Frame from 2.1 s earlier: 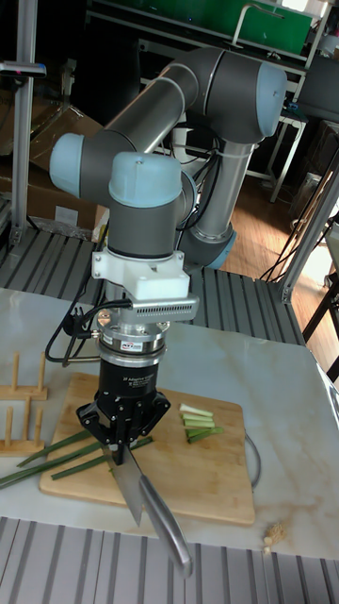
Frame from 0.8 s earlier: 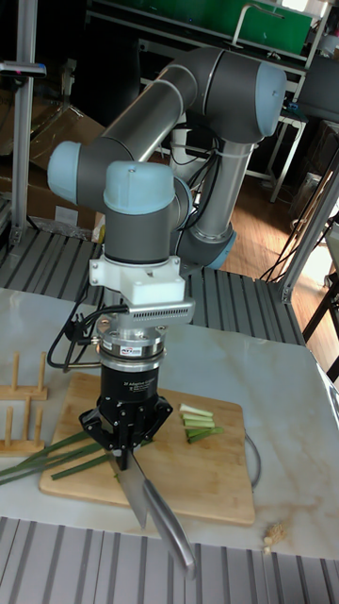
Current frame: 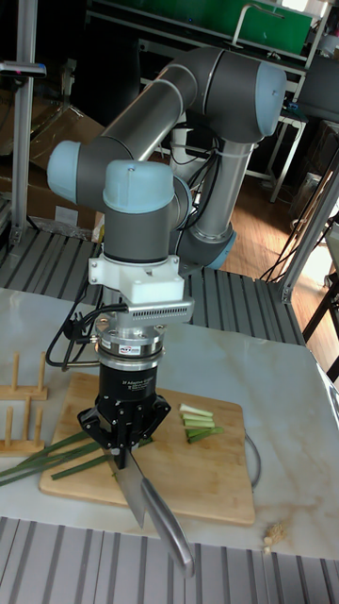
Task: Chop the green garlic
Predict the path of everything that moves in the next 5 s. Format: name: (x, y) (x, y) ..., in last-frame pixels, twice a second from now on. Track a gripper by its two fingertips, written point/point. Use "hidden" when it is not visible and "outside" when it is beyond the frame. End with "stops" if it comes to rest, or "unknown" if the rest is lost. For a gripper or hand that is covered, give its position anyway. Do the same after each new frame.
steel cleaver: (143, 495) (144, 494) (153, 501) (168, 512) (172, 525) (172, 530) (169, 525) (170, 524) (172, 523) (161, 526) (143, 532)
black two-finger gripper: (120, 468)/(123, 467) (121, 466)/(125, 465) (129, 472)/(133, 470) (142, 482)/(146, 480) (147, 494)/(151, 492) (147, 499)/(151, 498) (144, 495)/(148, 494) (146, 494)/(149, 492) (147, 492)/(151, 491) (137, 500)/(140, 498) (118, 512)/(122, 510)

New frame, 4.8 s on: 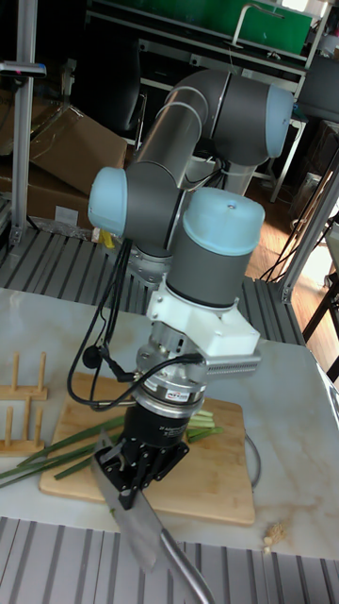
steel cleaver: (150, 530) (133, 536) (116, 541) (117, 537) (121, 531) (124, 527) (125, 525) (127, 524) (129, 519) (141, 489) (153, 459)
short green garlic leaf: (104, 453) (104, 453) (104, 453) (104, 453) (104, 453) (104, 453) (105, 453) (106, 452) (108, 451) (110, 449) (112, 447)
black two-finger gripper: (126, 508)/(129, 506) (108, 517)/(112, 515) (90, 525)/(94, 523) (91, 520)/(95, 518) (95, 514)/(99, 511) (98, 510)/(102, 508) (100, 508)/(104, 506) (100, 508)/(104, 506) (102, 503)/(106, 501) (115, 472)/(119, 470) (129, 441)/(132, 439)

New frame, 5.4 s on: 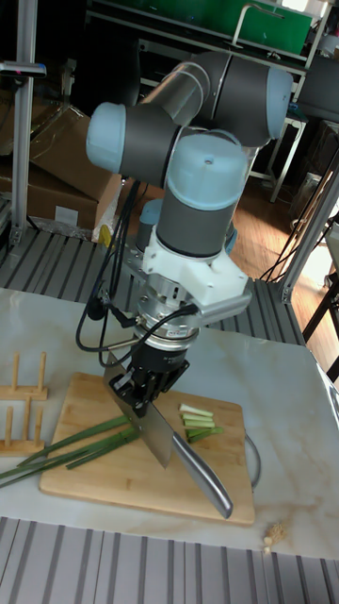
steel cleaver: (162, 435) (159, 439) (157, 443) (156, 447) (157, 449) (158, 451) (158, 451) (158, 451) (158, 452) (157, 452) (155, 450)
black two-finger gripper: (139, 417)/(143, 415) (136, 421)/(140, 419) (134, 425)/(137, 423) (133, 429)/(136, 427) (133, 433)/(137, 431) (134, 435)/(138, 433) (135, 435)/(139, 433) (135, 436)/(139, 434) (135, 436)/(139, 434) (135, 436)/(138, 434) (133, 434)/(136, 432)

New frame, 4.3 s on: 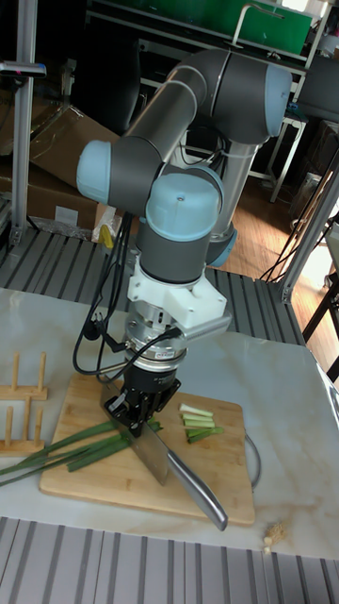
steel cleaver: (158, 452) (156, 451) (154, 449) (151, 447) (150, 447) (150, 447) (152, 449) (154, 451) (155, 453) (156, 455) (156, 456)
black two-finger gripper: (136, 436)/(139, 434) (133, 435)/(137, 433) (131, 433)/(135, 431) (129, 432)/(133, 430) (129, 431)/(132, 429) (129, 431)/(132, 429) (130, 433)/(134, 431) (132, 435)/(135, 433) (133, 437)/(137, 435) stops

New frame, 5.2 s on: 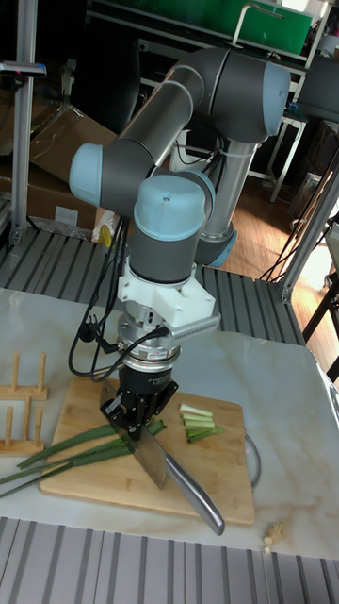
steel cleaver: (156, 457) (152, 454) (150, 453) (148, 451) (148, 451) (154, 454) (152, 458) (150, 463) (150, 463) (149, 463) (146, 462)
pointed green garlic leaf: (86, 436) (81, 434) (80, 433) (79, 433) (79, 433) (84, 436) (83, 438) (83, 440) (81, 441) (80, 442) (76, 441)
long green garlic stalk: (78, 459) (76, 456) (75, 455) (74, 453) (74, 452) (76, 454) (76, 456) (76, 458) (75, 459) stops
short green garlic leaf: (119, 450) (115, 448) (114, 446) (113, 443) (113, 443) (112, 450) (113, 452) (113, 454) (114, 452) (116, 449) (113, 448)
black two-finger gripper: (135, 440)/(138, 438) (131, 437)/(135, 435) (129, 436)/(133, 434) (128, 435)/(131, 432) (128, 434)/(132, 432) (133, 436)/(137, 434) (132, 441)/(135, 438) (130, 445)/(134, 443) (129, 445)/(133, 443) (128, 446)/(132, 443) (125, 444)/(129, 442)

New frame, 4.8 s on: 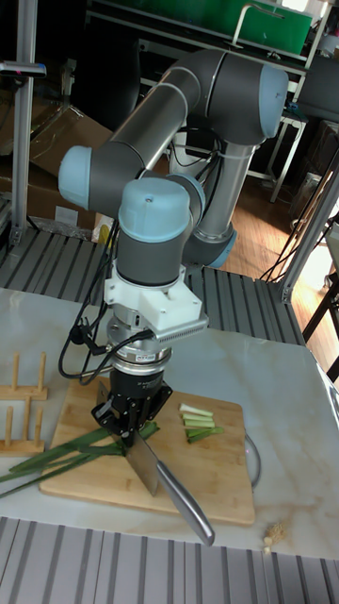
steel cleaver: (149, 463) (142, 460) (138, 460) (141, 462) (144, 465) (147, 465) (149, 463) (152, 460) (151, 461) (148, 464) (147, 465)
pointed green garlic leaf: (79, 443) (72, 439) (69, 438) (73, 441) (76, 443) (78, 443) (80, 442) stops
long green garlic stalk: (75, 460) (70, 457) (67, 455) (69, 457) (71, 458) (72, 459) stops
short green garlic leaf: (118, 447) (105, 448) (99, 450) (102, 451) (105, 452) (107, 453) (107, 455) (107, 456) stops
black two-finger gripper: (128, 446)/(131, 444) (122, 442)/(126, 440) (120, 441)/(123, 438) (122, 443)/(126, 441) (124, 446)/(128, 444) (127, 446)/(130, 444) (129, 444)/(133, 442) (131, 442)/(135, 440) (131, 443)/(135, 441) (129, 445)/(132, 443) (127, 445)/(131, 443)

